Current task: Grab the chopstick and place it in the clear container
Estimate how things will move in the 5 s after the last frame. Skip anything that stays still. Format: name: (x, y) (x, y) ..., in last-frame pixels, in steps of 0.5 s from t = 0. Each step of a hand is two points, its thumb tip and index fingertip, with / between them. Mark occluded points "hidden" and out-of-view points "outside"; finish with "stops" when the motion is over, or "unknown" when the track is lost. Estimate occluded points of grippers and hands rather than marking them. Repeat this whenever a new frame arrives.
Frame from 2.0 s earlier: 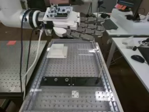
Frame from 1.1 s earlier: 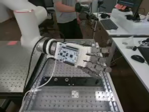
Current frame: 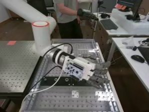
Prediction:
light wooden chopstick: (102, 69) (102, 69) (102, 69) (102, 69) (102, 69) (102, 69) (101, 69) (101, 70) (101, 69) (103, 67) hidden
five-fingered robot hand: (96, 58)/(110, 63) (97, 60)/(109, 64) (99, 61)/(106, 64) (99, 63)/(105, 66) (99, 65)/(104, 67) (99, 66)/(103, 68) (100, 67)/(103, 67) (100, 68)/(102, 67) (100, 69)/(102, 67) (101, 66)/(105, 64) (99, 56)/(102, 54)
human hand in black glove on the left: (90, 16)/(96, 18) (91, 16)/(97, 19) (92, 16)/(97, 19) (92, 17)/(97, 19) (92, 17)/(96, 19) (92, 17)/(96, 19) (92, 17)/(96, 19) (93, 17)/(96, 19) (93, 17)/(96, 19) (90, 13)/(93, 13) (88, 11)/(90, 11)

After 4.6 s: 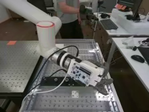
light wooden chopstick: (103, 66) hidden hidden hidden hidden hidden hidden hidden (86, 49) stops
five-fingered robot hand: (102, 65)/(105, 63) (98, 54)/(101, 51) (94, 42)/(97, 40) (90, 30)/(93, 28) (89, 34)/(92, 33) (89, 38)/(92, 37) (90, 41)/(93, 41) (90, 44)/(93, 44) (90, 46)/(94, 46) (89, 45)/(94, 46) (90, 40)/(96, 43)
human hand in black glove on the left: (90, 12)/(92, 12) (87, 11)/(89, 11) (84, 9)/(86, 9) (81, 8)/(83, 8) (82, 9)/(84, 9) (83, 10)/(85, 10) (83, 11)/(85, 11) (83, 11)/(85, 12) (83, 12)/(85, 13) (83, 10)/(86, 12) (85, 7)/(89, 9)

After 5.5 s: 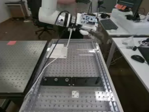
five-fingered robot hand: (90, 33)/(102, 34) (87, 20)/(103, 16) (77, 17)/(97, 14) (71, 22)/(98, 15) (78, 17)/(108, 11) (80, 17)/(111, 11) (80, 15)/(112, 11) (81, 15)/(113, 11) (81, 15)/(113, 10) stops
human hand, bare on the right: outside outside (81, 23)/(80, 25) outside outside outside (105, 25)/(110, 24) stops

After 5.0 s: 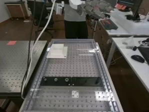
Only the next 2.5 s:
five-fingered robot hand: (82, 14)/(113, 9) (81, 14)/(113, 8) (81, 13)/(112, 7) (79, 13)/(111, 6) (78, 12)/(110, 6) (77, 12)/(110, 5)
human hand, bare on the right: (105, 24)/(110, 24) (102, 24)/(107, 24) (100, 24)/(104, 23) (91, 24)/(91, 26) (89, 25)/(88, 28) (88, 25)/(88, 28)

